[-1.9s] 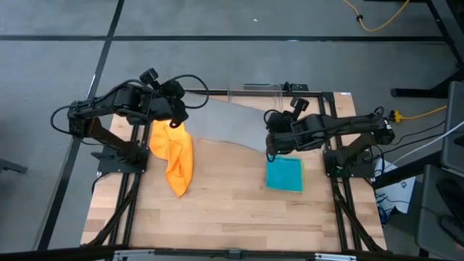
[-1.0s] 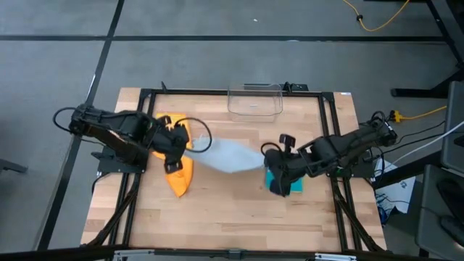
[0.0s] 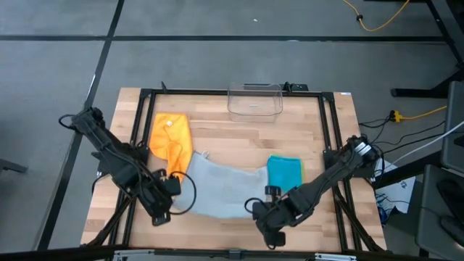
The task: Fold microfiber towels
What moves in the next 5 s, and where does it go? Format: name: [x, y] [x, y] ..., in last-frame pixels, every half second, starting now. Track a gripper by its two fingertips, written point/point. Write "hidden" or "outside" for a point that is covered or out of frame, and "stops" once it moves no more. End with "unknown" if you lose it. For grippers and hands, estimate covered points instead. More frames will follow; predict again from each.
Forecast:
light gray microfiber towel: [222, 188] [221, 193] [223, 191] [227, 186] stops
robot's left gripper: [172, 203]/[172, 203] [165, 222]/[165, 222] [178, 201]/[178, 201] [191, 170]/[191, 170] [193, 155]/[194, 157] [192, 150]/[194, 156] [186, 172]/[188, 179] [186, 170]/[187, 177] [174, 146]/[177, 152] [173, 126]/[176, 132] [172, 126]/[176, 132]
robot's right gripper: [264, 218]/[264, 218] [264, 240]/[264, 240] [266, 211]/[266, 211] [266, 182]/[266, 182] [271, 176]/[272, 172] [277, 168]/[277, 161] [279, 191]/[281, 183] [234, 208]/[234, 199] [209, 209]/[209, 200] [178, 207]/[177, 198] [185, 199]/[186, 191]

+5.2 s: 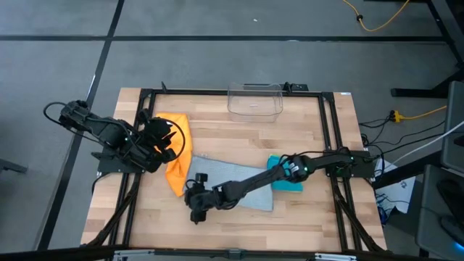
light gray microfiber towel: [230, 183] [230, 183] [227, 178] [224, 172] [221, 162] stops
robot's right gripper: [186, 199]/[187, 191] [219, 189]/[221, 181] [256, 195]/[257, 188] [265, 178]/[265, 171] [239, 149]/[239, 142] [233, 155]/[234, 148] [196, 195]/[197, 186] [225, 189]/[227, 181] [267, 149]/[273, 145] [235, 176]/[237, 169] [204, 183]/[207, 176]

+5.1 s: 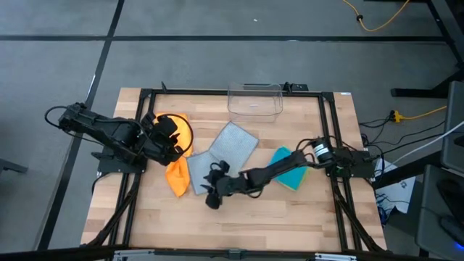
light gray microfiber towel: [222, 159] [222, 162] [229, 178] [230, 178] [230, 178] [230, 178] [230, 178] [230, 178] [231, 178] [229, 182] [228, 185]
robot's left gripper: [176, 129]/[179, 134] [176, 130]/[180, 134] [177, 130]/[180, 134] [200, 176]/[200, 182] [209, 213]/[207, 219] [209, 213]/[205, 223] [208, 211]/[204, 221] [208, 209]/[205, 218] [208, 209]/[207, 210] [205, 218]/[205, 218] [209, 226]/[209, 226]
robot's right gripper: [201, 185]/[204, 178] [212, 202]/[213, 194] [240, 223]/[238, 215] [243, 227]/[242, 218] [244, 229]/[243, 220] [238, 228]/[237, 213] [239, 232]/[236, 217] [237, 226]/[236, 217] [236, 222]/[236, 219] [235, 224]/[235, 224] [234, 227]/[234, 226]

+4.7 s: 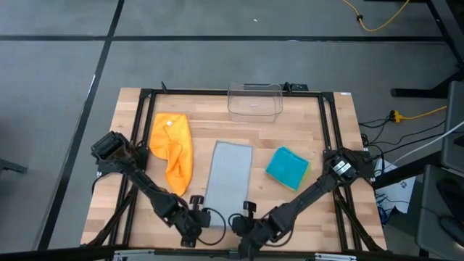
light gray microfiber towel: [228, 185] [228, 185] [231, 173] [231, 171] stops
robot's left gripper: [204, 224]/[204, 224] [213, 215]/[213, 215] [217, 187]/[217, 187] [221, 162]/[221, 162] [220, 152]/[220, 156] [210, 160]/[210, 165] [195, 182]/[195, 187] [183, 155]/[184, 159] [200, 167]/[199, 172] [202, 163]/[202, 168] [202, 163]/[202, 167]
robot's right gripper: [234, 229]/[234, 228] [237, 216]/[237, 216] [242, 184]/[242, 184] [246, 161]/[246, 160] [248, 157]/[250, 151] [254, 172]/[257, 165] [266, 214]/[267, 206] [271, 184]/[276, 180] [245, 207]/[247, 202] [244, 176]/[246, 169] [285, 158]/[289, 154]

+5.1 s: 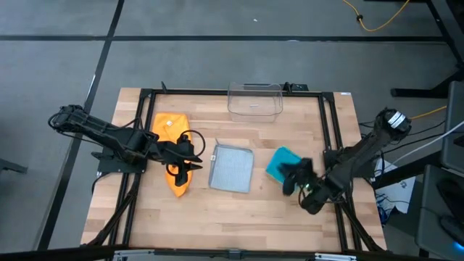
light gray microfiber towel: [231, 169] [231, 169] [231, 169] [231, 169] [231, 169] [231, 169] [232, 170] [228, 181] [226, 187] [225, 186] [225, 183]
robot's left gripper: [202, 163]/[202, 167] [203, 166]/[203, 171] [207, 173]/[207, 179] [216, 186]/[215, 192] [216, 184]/[215, 193] [215, 181]/[215, 190] [214, 183]/[214, 188] [210, 196]/[210, 197] [211, 204]/[211, 204] [215, 188]/[215, 188] [215, 178]/[215, 181]
robot's right gripper: [277, 167]/[280, 163] [256, 186]/[257, 180] [245, 186]/[248, 174] [241, 199]/[242, 186] [241, 196]/[242, 184] [242, 196]/[243, 184] [243, 194]/[243, 188] [240, 200]/[241, 199] [238, 202]/[238, 201] [240, 187]/[240, 186] [239, 180]/[241, 176]

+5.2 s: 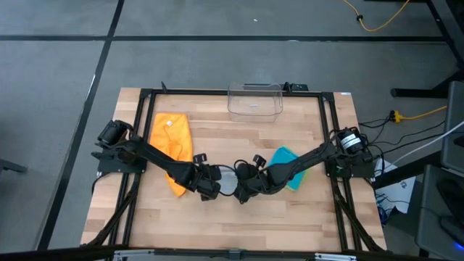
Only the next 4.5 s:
robot's left gripper: [212, 173]/[213, 177] [211, 174]/[212, 180] [207, 186]/[208, 192] [212, 189]/[212, 196] [211, 189]/[212, 197] [211, 190]/[211, 199] [211, 188]/[211, 196] [212, 185]/[211, 193] [214, 181]/[214, 182] [214, 181]/[214, 181]
robot's right gripper: [238, 176]/[241, 172] [238, 174]/[241, 169] [244, 190]/[245, 185] [245, 200]/[246, 193] [240, 202]/[240, 190] [238, 196]/[239, 184] [241, 197]/[240, 186] [240, 192]/[240, 183] [240, 186]/[241, 184] [241, 182]/[241, 181]

